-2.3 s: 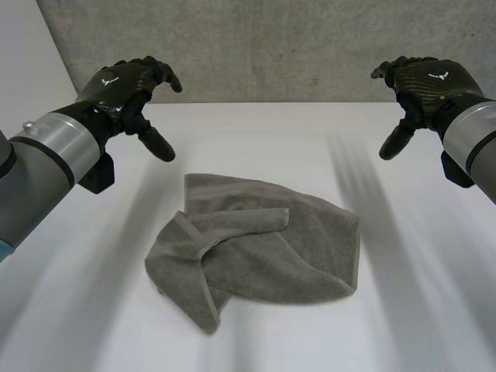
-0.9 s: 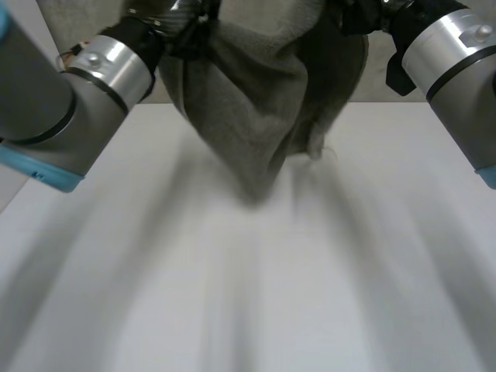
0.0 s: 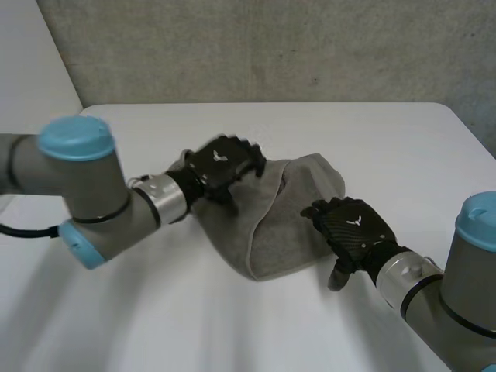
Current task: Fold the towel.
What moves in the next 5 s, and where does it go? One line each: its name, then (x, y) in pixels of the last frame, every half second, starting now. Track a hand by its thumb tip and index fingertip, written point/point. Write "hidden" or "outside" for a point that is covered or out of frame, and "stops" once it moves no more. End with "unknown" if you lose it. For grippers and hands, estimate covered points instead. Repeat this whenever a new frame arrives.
gray towel: (263, 208) (259, 206) (256, 202) (258, 200) (257, 166) (256, 130) (260, 156) (263, 171) (265, 186) (267, 191) (262, 178)
left robot hand: (233, 212)/(259, 174) (235, 225)/(253, 202) (230, 231)/(243, 219) (204, 196)/(218, 184) (190, 126)/(203, 113) (188, 93)/(199, 79) (183, 166)/(195, 149) (188, 191)/(201, 168) (193, 217)/(207, 188) (195, 214)/(207, 194) (171, 169)/(178, 157)
right robot hand: (335, 287)/(303, 214) (338, 283)/(308, 215) (328, 282)/(302, 220) (328, 228)/(304, 190) (317, 125)/(299, 105) (301, 80)/(288, 61) (311, 177)/(291, 154) (324, 191)/(306, 169) (337, 205)/(321, 185) (347, 206)/(335, 190) (361, 182)/(348, 167)

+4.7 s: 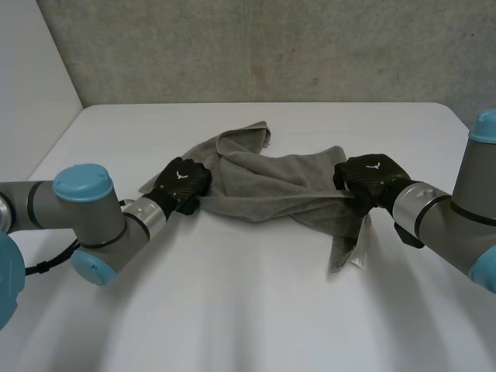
gray towel: (267, 191) (259, 169) (252, 193) (251, 168) (250, 150) (250, 160) (250, 170) (252, 182) (254, 194) (254, 200) (250, 199)
left robot hand: (196, 205)/(205, 193) (153, 144)/(160, 133) (124, 164)/(131, 153) (131, 108)/(138, 97) (138, 77)/(145, 65) (144, 146)/(151, 133) (150, 215)/(158, 201) (131, 201)/(141, 188) (113, 187)/(123, 174) (106, 182)/(118, 165) (116, 189)/(132, 160)
right robot hand: (350, 204)/(339, 188) (367, 168)/(353, 153) (377, 230)/(368, 215) (387, 114)/(380, 100) (394, 37)/(389, 23) (390, 116)/(384, 103) (385, 196)/(379, 184) (401, 190)/(393, 177) (417, 183)/(407, 169) (422, 188)/(410, 170) (412, 209)/(396, 184)

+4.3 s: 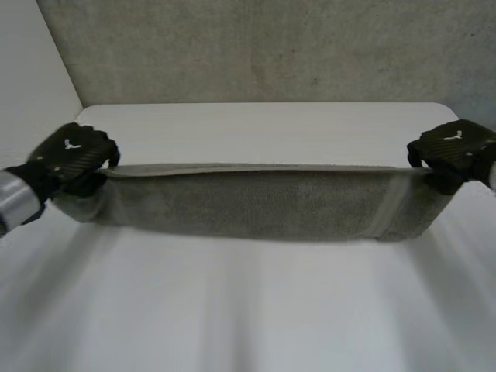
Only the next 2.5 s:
gray towel: (256, 201) (252, 200) (247, 199) (243, 198) (276, 202) (310, 207)
left robot hand: (102, 179)/(112, 167) (112, 186)/(126, 162) (122, 193)/(140, 157) (133, 200)/(154, 152) (132, 205)/(154, 156) (132, 210)/(154, 161)
right robot hand: (426, 179)/(415, 165) (416, 200)/(401, 178) (406, 222)/(387, 192) (395, 243)/(373, 205) (399, 186)/(382, 156) (402, 128)/(390, 107)

